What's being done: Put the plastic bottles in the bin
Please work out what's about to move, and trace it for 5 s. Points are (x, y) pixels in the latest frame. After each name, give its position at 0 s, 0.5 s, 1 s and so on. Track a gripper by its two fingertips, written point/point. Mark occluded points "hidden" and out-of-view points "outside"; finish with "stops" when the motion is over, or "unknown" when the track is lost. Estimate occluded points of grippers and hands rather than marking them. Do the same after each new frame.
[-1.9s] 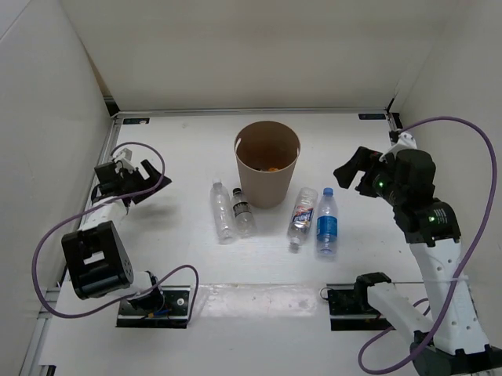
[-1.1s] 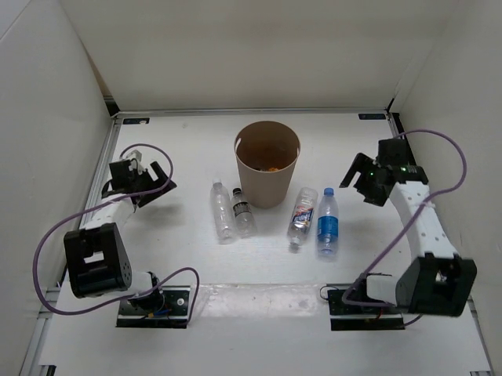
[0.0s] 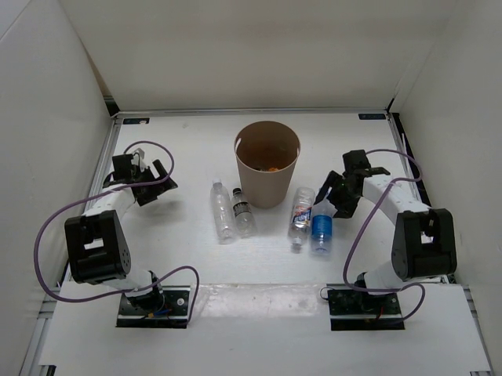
blue-label bottle with blue cap: (322, 222) (314, 222) (308, 224) (302, 227) (299, 229) (314, 216) (343, 164) (308, 128) (287, 122) (279, 139) (269, 152)
clear bottle with blue, white and orange label: (301, 217) (294, 214) (291, 213) (285, 212) stops
robot's right gripper: (316, 204)/(334, 215) (314, 203)/(330, 211) (306, 209)/(323, 216) (300, 213)/(313, 218) (297, 213)/(309, 219) (315, 200)/(328, 205) (358, 140)/(373, 147) (311, 100)/(327, 104) (285, 98)/(300, 100) (281, 112)/(305, 115) (320, 106)/(349, 114)

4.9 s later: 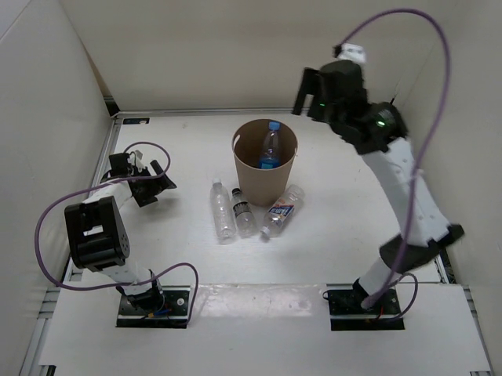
blue-label bottle with blue cap: (269, 152) (269, 152) (264, 151) (261, 150) (260, 150) (261, 150) (261, 150) (251, 151) (246, 151) stops
clear bottle with blue, white and orange label: (282, 211) (282, 211) (281, 211) (285, 213) (317, 179) (302, 127) (274, 115) (265, 136) (265, 147) stops
robot's left gripper: (157, 198)/(175, 186) (157, 198)/(175, 186) (158, 198)/(175, 186) (158, 198)/(175, 186) (158, 198)/(175, 186) (158, 198)/(175, 186) (158, 198)/(175, 185) (154, 197)/(172, 184) (153, 173)/(175, 166) (182, 199)/(206, 191) (202, 214)/(226, 210)
robot's right gripper: (301, 100)/(332, 106) (309, 196)/(330, 209) (272, 204)/(292, 216) (269, 211)/(283, 220) (307, 189)/(322, 199) (288, 115)/(309, 116) (262, 125)/(281, 121) (267, 129)/(294, 125) (300, 129)/(330, 127) (320, 157)/(350, 157) (337, 159)/(366, 161)

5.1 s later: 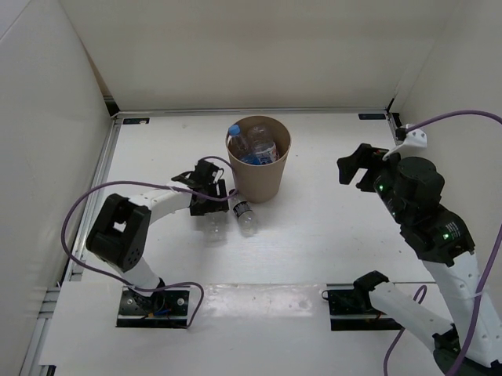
unlabelled clear bottle with white cap: (214, 212) (196, 177) (239, 120) (269, 129) (275, 135) (274, 136) (274, 136) stops
small black-label bottle: (243, 212) (243, 212) (243, 212) (243, 212) (243, 212) (244, 212) (248, 211) (248, 208) (236, 189) (237, 147) (254, 142)
robot's left gripper: (205, 213)/(226, 210) (187, 173)/(207, 169) (229, 104)/(252, 108) (269, 114)/(291, 121) (258, 104)/(288, 113) (201, 170)/(228, 167) (234, 211)/(251, 200) (245, 208)/(257, 199) (225, 191)/(238, 183) (213, 115)/(235, 113) (240, 125)/(262, 128)
robot's right gripper: (340, 159)/(369, 163) (348, 165)/(376, 169) (349, 169)/(376, 174) (349, 174)/(376, 177) (344, 177)/(371, 179) (337, 181)/(363, 183) (338, 184)/(364, 187) (343, 184)/(369, 188) stops

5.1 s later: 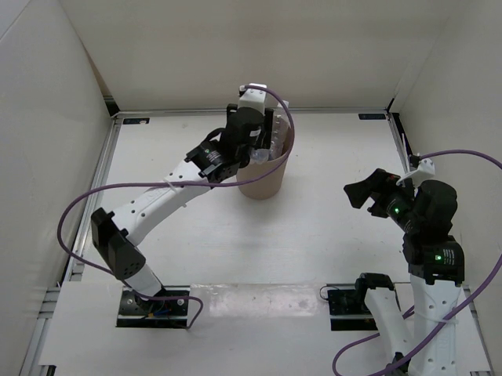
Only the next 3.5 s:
robot's left gripper: (244, 125)/(265, 128) (244, 118)/(273, 123) (202, 131)/(235, 131) (153, 192)/(184, 188) (145, 198)/(174, 189) (143, 206)/(170, 193) (151, 202)/(179, 196) (138, 198)/(167, 190)
robot's right gripper: (347, 185)/(370, 191) (346, 186)/(370, 191) (345, 185)/(368, 191) (342, 185)/(364, 191) (337, 192)/(358, 197) (340, 186)/(360, 193) (337, 186)/(352, 194) (336, 189)/(352, 195)

